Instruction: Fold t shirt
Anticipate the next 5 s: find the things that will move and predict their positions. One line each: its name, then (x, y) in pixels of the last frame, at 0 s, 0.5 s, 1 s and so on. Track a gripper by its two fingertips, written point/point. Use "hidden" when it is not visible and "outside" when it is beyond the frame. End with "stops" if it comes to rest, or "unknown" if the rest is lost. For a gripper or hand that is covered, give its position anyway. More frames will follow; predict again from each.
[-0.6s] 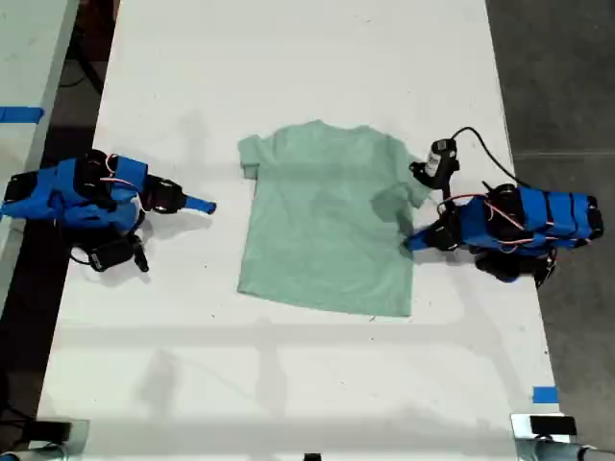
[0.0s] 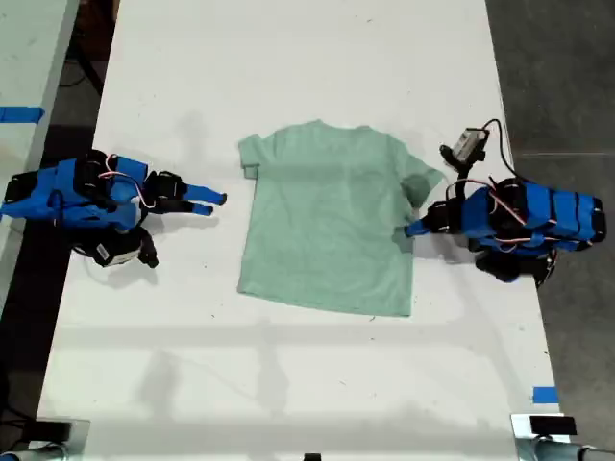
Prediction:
robot's left gripper: (215, 213)/(222, 208) (209, 171)/(221, 160) (210, 172)/(221, 161) (211, 174)/(221, 165) (211, 174)/(220, 166) (211, 175)/(220, 167) (211, 175)/(220, 167) (211, 175)/(220, 168) (207, 170)/(207, 170) (210, 177)/(210, 177) (213, 178)/(213, 178)
robot's right gripper: (411, 232)/(409, 232) (453, 171)/(433, 160) (456, 178)/(442, 170) (443, 170)/(442, 169) (395, 152)/(394, 151) (358, 173)/(357, 173) (349, 187)/(337, 188) (408, 183)/(406, 182) (421, 205)/(420, 205) (419, 210)/(418, 210) (418, 211)/(417, 211)

